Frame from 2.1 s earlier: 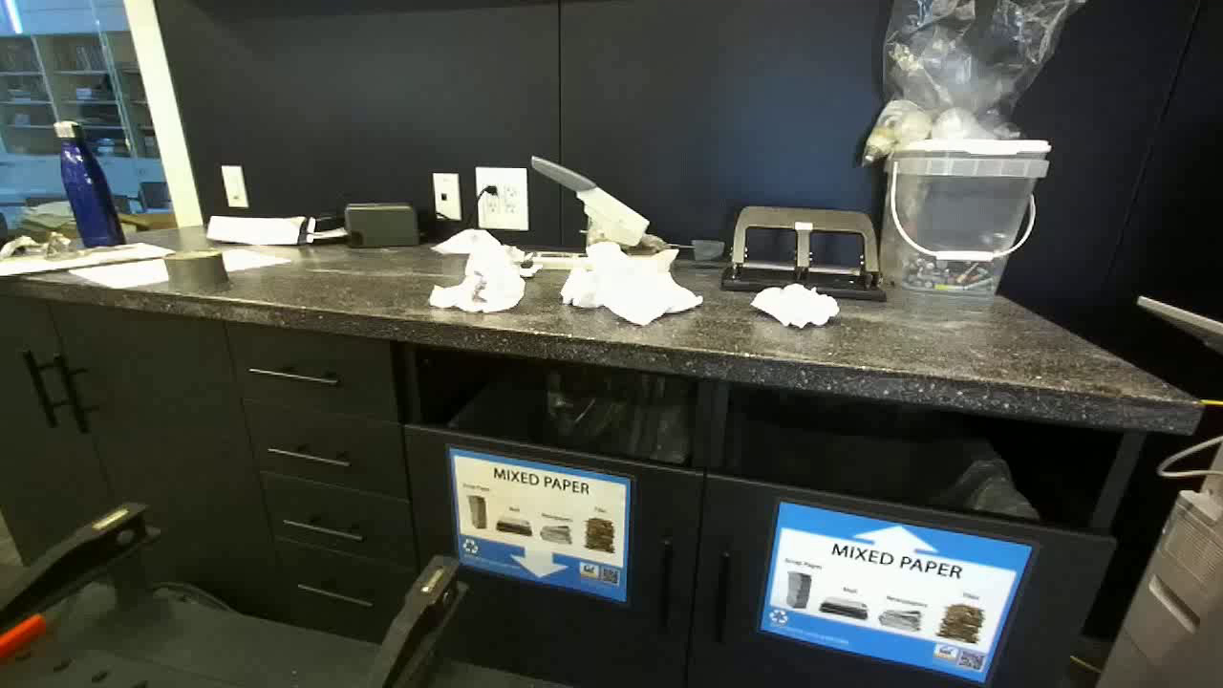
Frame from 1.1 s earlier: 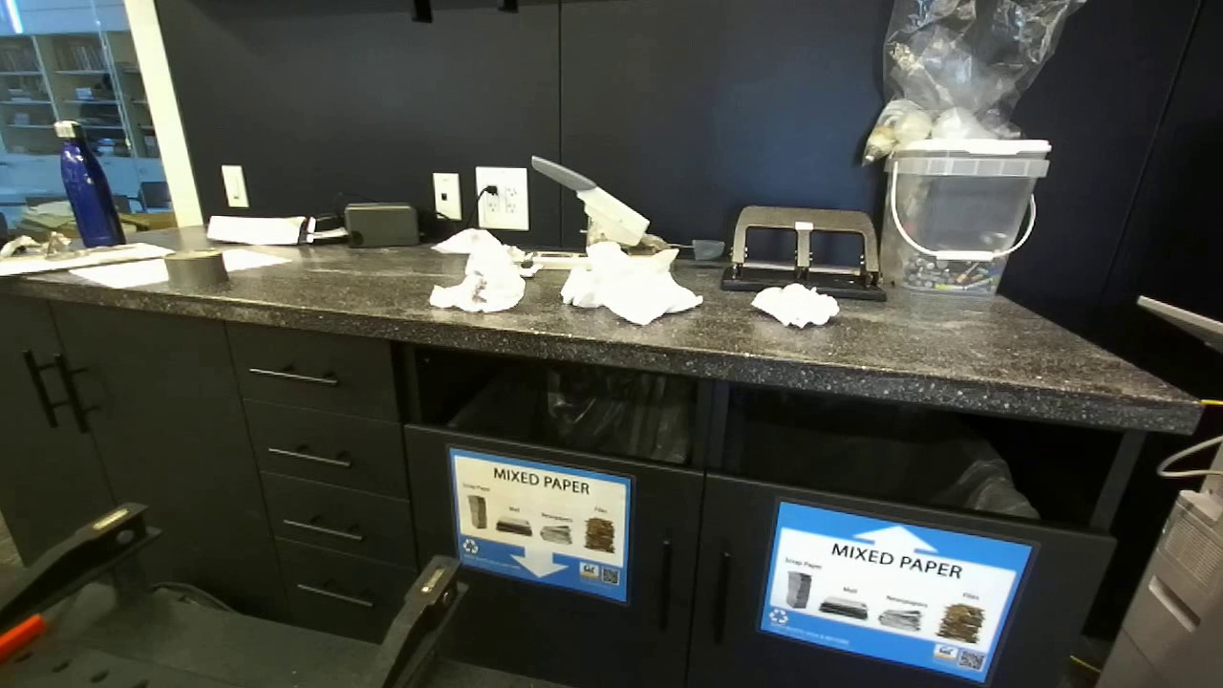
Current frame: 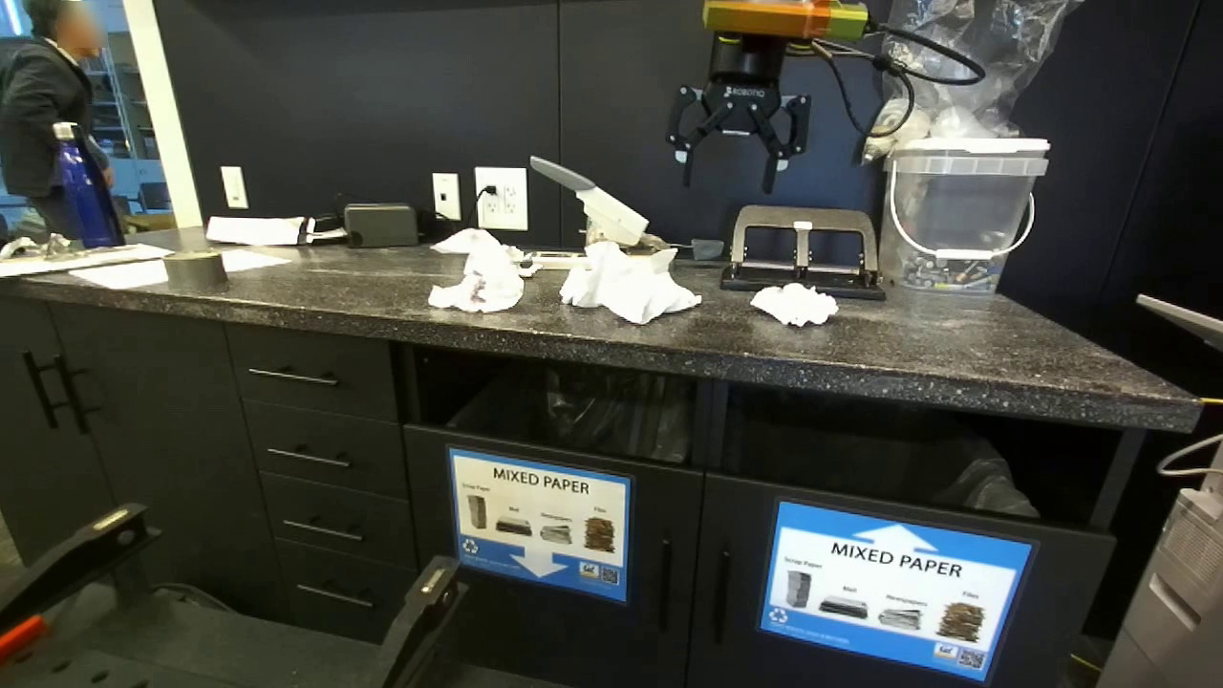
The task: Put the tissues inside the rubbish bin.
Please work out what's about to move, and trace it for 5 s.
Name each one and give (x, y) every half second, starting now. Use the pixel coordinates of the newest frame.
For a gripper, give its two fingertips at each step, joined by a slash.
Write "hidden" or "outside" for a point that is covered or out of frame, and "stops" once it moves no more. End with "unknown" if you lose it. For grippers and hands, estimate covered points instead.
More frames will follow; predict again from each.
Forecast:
small crumpled white tissue: (795, 304) (795, 304) (795, 304) (796, 304) (800, 304) (804, 304) (808, 304) (790, 298) (768, 290) (725, 299) (724, 356)
gripper: (767, 192)/(693, 187) (817, 240)/(750, 238) (816, 283)/(754, 281) (836, 291)/(776, 297) (824, 317)/(768, 315) (804, 323)/(782, 321) (805, 331)/(799, 330) (816, 338)/(809, 335) (762, 328)/(755, 325) (714, 333)/(707, 329) (708, 392)/(700, 388)

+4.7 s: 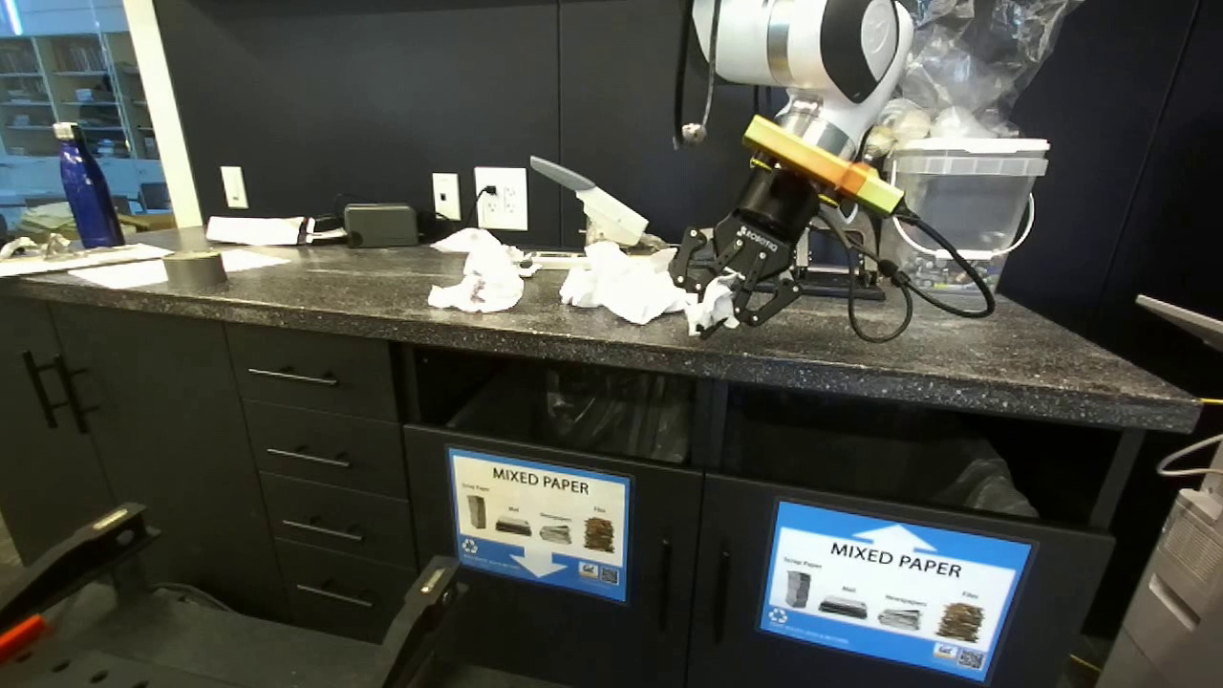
small crumpled white tissue: (713, 304) (729, 383) (783, 431) (828, 472) (841, 478) (836, 473) (831, 477) (825, 467) stops
gripper: (706, 343)/(699, 339) (722, 420)/(714, 416) (781, 451)/(773, 449) (820, 493)/(813, 491) (840, 472)/(833, 469) (832, 470)/(825, 468) (835, 470)/(828, 469) (817, 462)/(811, 461) stops

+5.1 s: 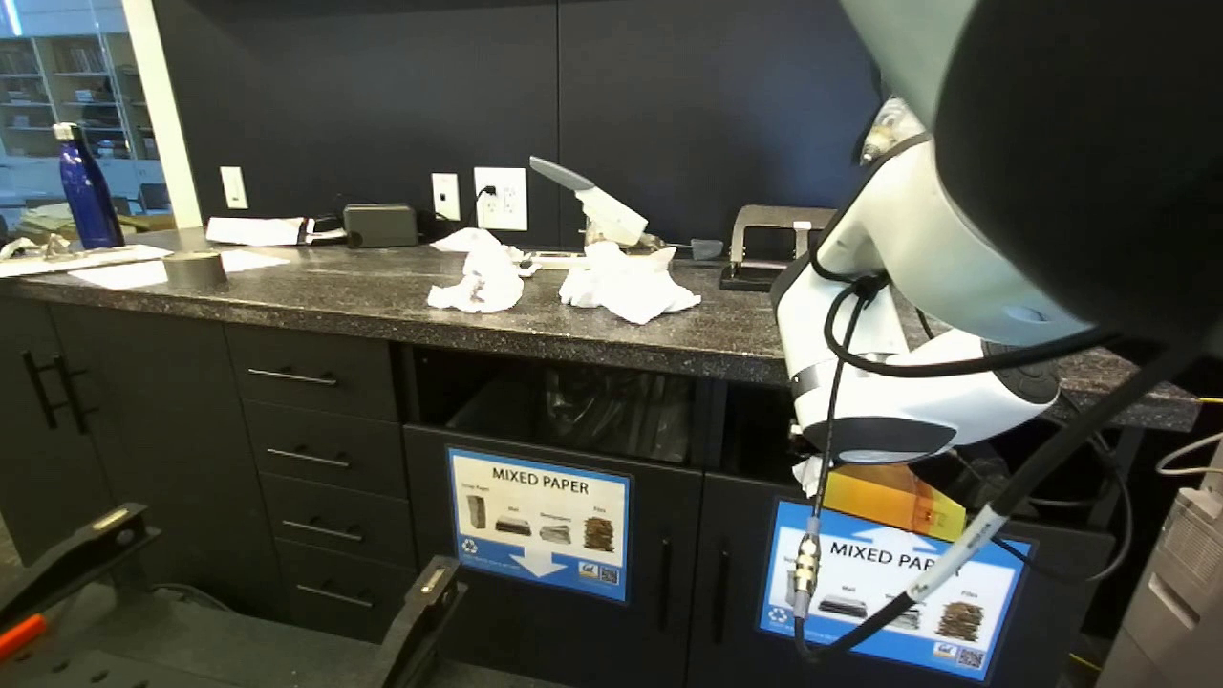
gripper: (811, 460)/(805, 459) (827, 459)/(793, 451) (850, 459)/(785, 445) (846, 472)/(779, 456) (793, 476)/(725, 454) (739, 388)/(672, 357) (721, 216)/(655, 188) (698, 222)/(638, 204) (700, 271)/(643, 257) (695, 283)/(639, 270) (675, 288)/(622, 275)

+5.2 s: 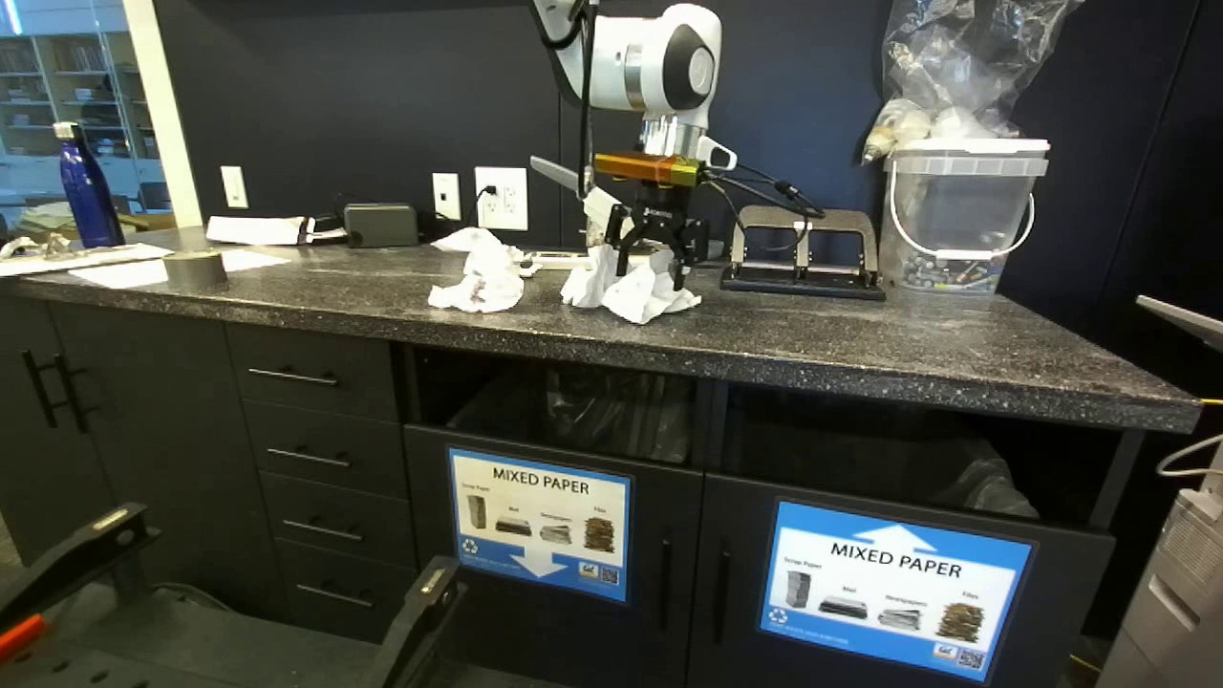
large crumpled white tissue: (650, 287) (655, 293) (660, 297) (655, 286) (622, 291) (569, 316) (521, 346) (505, 399) (517, 429) (528, 458) (538, 480)
gripper: (678, 289)/(625, 277) (690, 301)/(644, 294) (671, 314)/(656, 311) (666, 297)/(655, 295) (633, 290)/(622, 288) (567, 320)/(554, 317) (526, 347)/(513, 344) (512, 396)/(501, 394) (535, 437)/(524, 435) (532, 443)/(521, 444) (524, 457)/(514, 458)

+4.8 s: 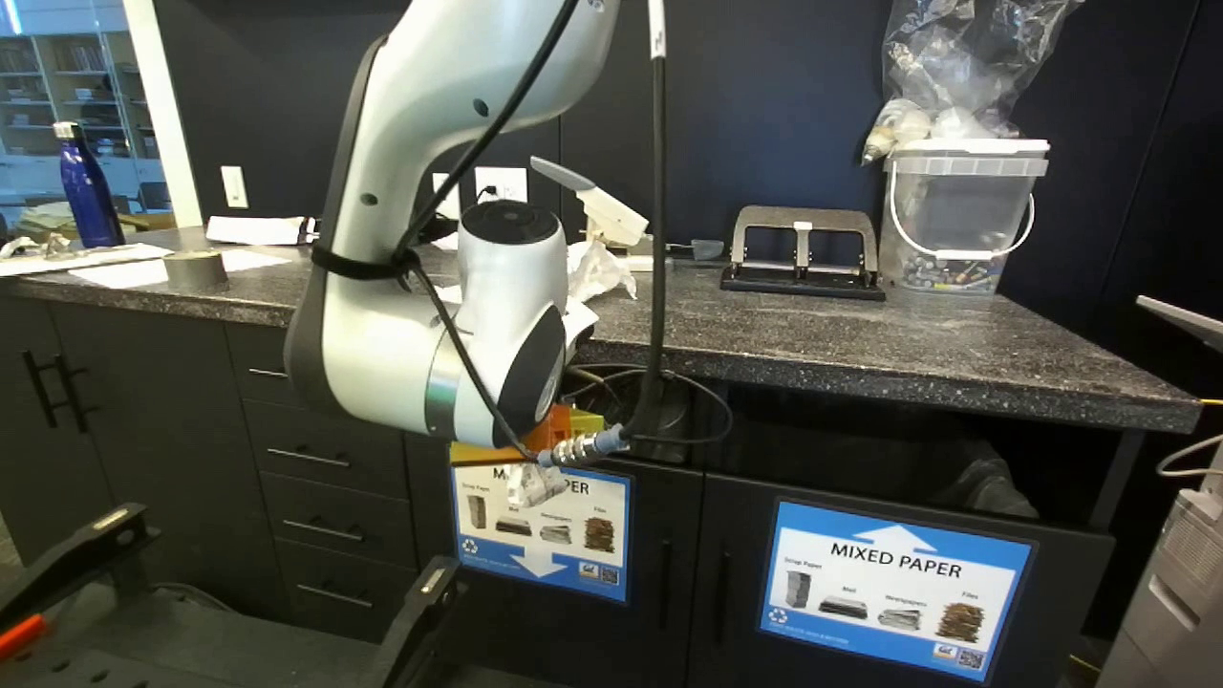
large crumpled white tissue: (535, 476) (543, 485) hidden hidden hidden (562, 432) (562, 430) (565, 429) hidden hidden hidden
gripper: (527, 446)/(516, 447) (524, 459)/(514, 459) (534, 433)/(524, 433) (547, 414)/(537, 414) (553, 414)/(544, 414) (560, 404)/(551, 404) (561, 398)/(552, 398) (565, 399)/(548, 399) (578, 403)/(531, 403) (579, 402)/(523, 402) (545, 414)/(487, 411)

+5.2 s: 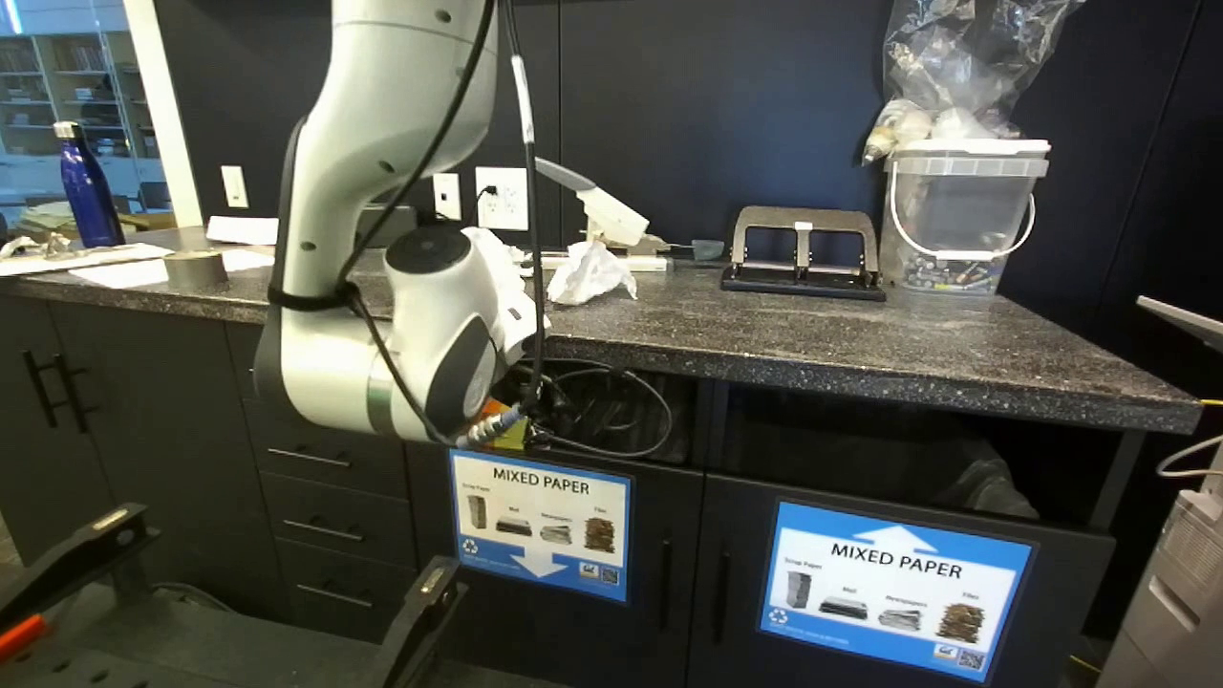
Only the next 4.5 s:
gripper: (530, 421)/(470, 416) (484, 390)/(421, 378) (501, 278)/(436, 267) (577, 191)/(515, 185) (600, 228)/(546, 220) (610, 259)/(564, 250) (604, 278)/(559, 269) (610, 287)/(565, 280) (603, 296)/(583, 294) (606, 296)/(599, 296)

